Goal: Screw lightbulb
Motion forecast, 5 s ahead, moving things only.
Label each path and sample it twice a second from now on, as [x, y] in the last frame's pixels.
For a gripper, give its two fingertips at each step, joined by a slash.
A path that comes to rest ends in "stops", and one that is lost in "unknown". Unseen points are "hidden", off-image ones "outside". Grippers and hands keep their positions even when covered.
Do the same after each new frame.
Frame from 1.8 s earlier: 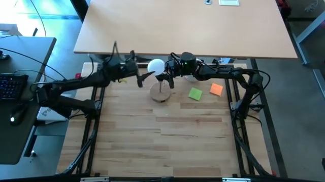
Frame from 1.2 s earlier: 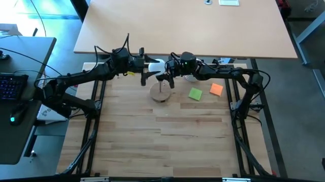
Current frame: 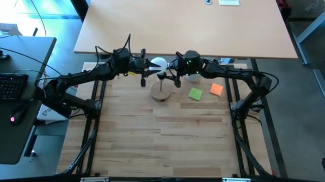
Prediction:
robot's left gripper: [160, 67]/[160, 70] [160, 66]/[160, 70] [161, 66]/[161, 69] [156, 62]/[156, 65] [148, 67]/[149, 70] [155, 71]/[156, 76] [159, 68]/[161, 75] [161, 70]/[162, 74] [161, 70]/[163, 76] [162, 71]/[164, 75] [162, 73]/[162, 77]
robot's right gripper: [164, 77]/[164, 69] [171, 69]/[172, 60] [161, 65]/[161, 59] [162, 67]/[162, 61] stops

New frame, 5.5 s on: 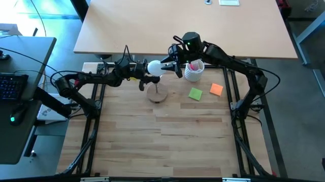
robot's left gripper: [160, 74]/[159, 78] [160, 74]/[160, 78] [158, 75]/[158, 79] [159, 74]/[159, 78] [159, 76]/[159, 80] [162, 78]/[161, 81] [161, 79]/[160, 83] [161, 79]/[160, 83] [161, 80]/[159, 84] [158, 79]/[156, 83] [158, 78]/[156, 83]
robot's right gripper: [162, 69]/[161, 63] [170, 61]/[170, 54] [174, 74]/[174, 68] [161, 80]/[159, 73] [159, 72]/[157, 64] [161, 79]/[156, 72] [160, 79]/[152, 74] [159, 80]/[152, 75] [156, 78]/[151, 75] [153, 76]/[150, 72] [153, 73]/[150, 69]

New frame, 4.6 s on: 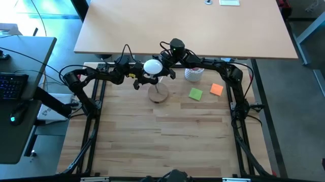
white light bulb: [153, 68] [155, 63] [167, 65] [161, 67] [157, 68] [156, 68] [154, 68] [155, 67] [154, 66] [151, 66] [149, 66]
robot's left gripper: [158, 79]/[156, 83] [158, 78]/[155, 84] [152, 72]/[149, 79] [149, 75]/[148, 81] [161, 84]/[159, 90] [163, 83]/[160, 88] [162, 84]/[162, 85] [162, 83]/[161, 85] [158, 84]/[158, 87] [158, 82]/[158, 85] [160, 83]/[160, 83]
robot's right gripper: [153, 76]/[149, 72] [155, 72]/[151, 68] [166, 74]/[162, 69] [159, 76]/[156, 72] [158, 76]/[155, 72] [156, 76]/[153, 73] [155, 78]/[152, 74] [154, 77]/[152, 73] [153, 77]/[151, 74] [150, 78]/[149, 74] [149, 77]/[149, 74]

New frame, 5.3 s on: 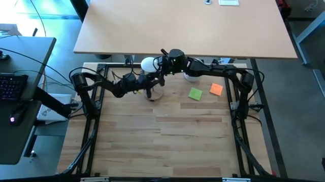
robot's left gripper: [160, 82]/[160, 82] [160, 81]/[160, 82] [161, 82]/[161, 82] [157, 82]/[159, 88] [153, 77]/[155, 83] [144, 74]/[147, 81] [141, 70]/[144, 77] [140, 61]/[143, 69] [147, 55]/[149, 63] [151, 56]/[153, 62] [151, 58]/[153, 64]

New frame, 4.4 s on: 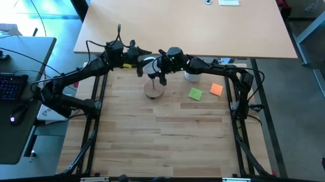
robot's right gripper: [150, 77]/[150, 73] [150, 79]/[150, 72] [153, 75]/[154, 68] [157, 72]/[159, 64] [168, 65]/[170, 57] [172, 78]/[174, 72] [169, 75]/[171, 69] [169, 67]/[172, 60] [171, 74]/[167, 65] [165, 71]/[157, 65] [160, 74]/[150, 69]

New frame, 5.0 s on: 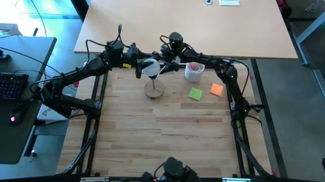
white light bulb: [151, 67] [151, 67] [151, 67] [148, 65] [147, 62] [154, 56] [174, 91] [180, 109] [180, 113] stops
robot's left gripper: [152, 60]/[153, 65] [152, 59]/[153, 65] [152, 60]/[153, 65] [146, 59]/[147, 65] [137, 64]/[139, 69] [135, 73]/[137, 78] [137, 75]/[139, 81] [146, 89]/[147, 95] [152, 96]/[153, 102] [152, 101]/[153, 107] [151, 102]/[152, 107]
robot's right gripper: [160, 74]/[150, 69] [154, 78]/[146, 72] [151, 75]/[146, 71] [149, 71]/[146, 67] [147, 66]/[145, 64] [155, 58]/[152, 55] [174, 96]/[173, 93] [181, 114]/[181, 111] [182, 119]/[182, 116] stops

